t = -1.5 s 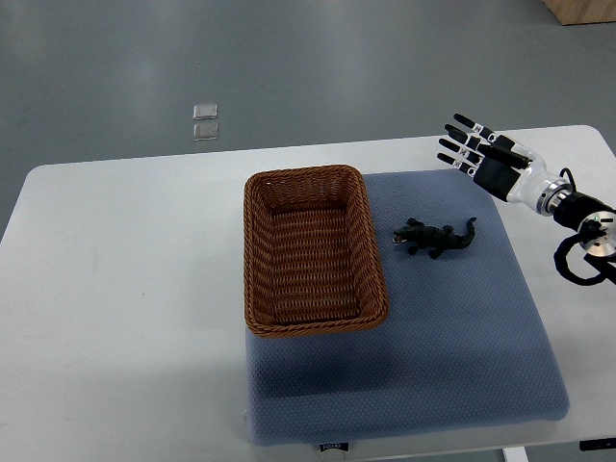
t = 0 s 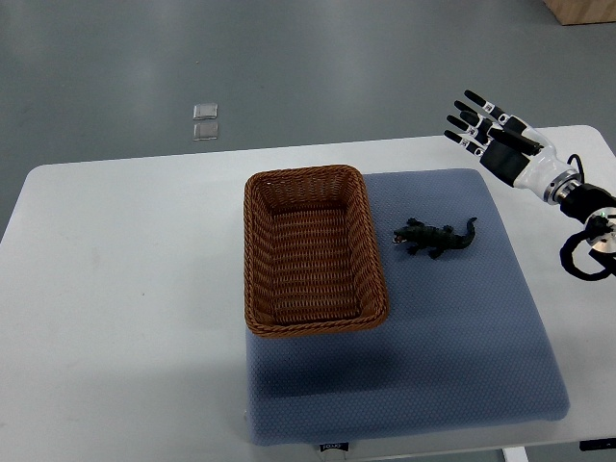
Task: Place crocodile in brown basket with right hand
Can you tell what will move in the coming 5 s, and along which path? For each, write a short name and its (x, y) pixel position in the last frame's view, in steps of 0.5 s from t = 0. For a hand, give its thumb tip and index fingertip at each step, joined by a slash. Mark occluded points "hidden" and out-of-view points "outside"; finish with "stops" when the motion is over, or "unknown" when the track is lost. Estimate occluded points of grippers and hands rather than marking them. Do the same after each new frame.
dark green toy crocodile: (435, 238) (435, 238) (435, 238) (435, 238) (435, 238) (435, 237) (432, 232) (430, 227) (426, 219) (421, 215) (417, 212)
white and black robot hand: (490, 132)/(467, 93) (470, 166)/(440, 116) (450, 200)/(412, 139) (448, 223)/(403, 167) (449, 243)/(398, 197) (450, 257)/(396, 220) (449, 247)/(403, 218) (448, 238)/(409, 216) (443, 228)/(411, 211) (439, 224)/(408, 209) (434, 220)/(406, 207)

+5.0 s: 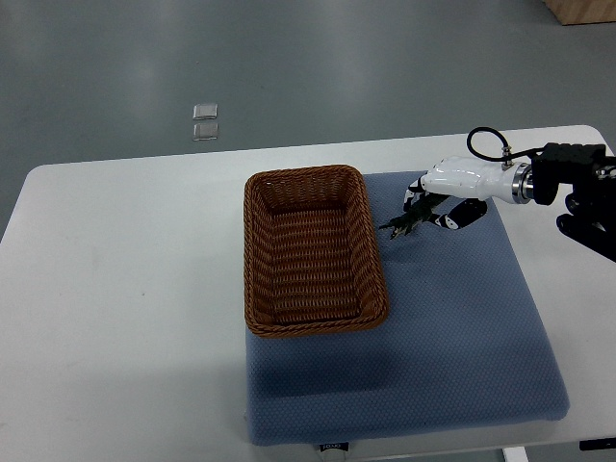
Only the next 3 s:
dark green toy crocodile: (417, 212) (389, 189) (333, 182) (296, 214) (304, 213) stops
white and black robot hand: (434, 220)/(406, 207) (409, 197)/(380, 182) (357, 189)/(326, 170) (329, 216)/(294, 184) (368, 201)/(326, 141) (395, 171)/(385, 99) (423, 146)/(434, 117)

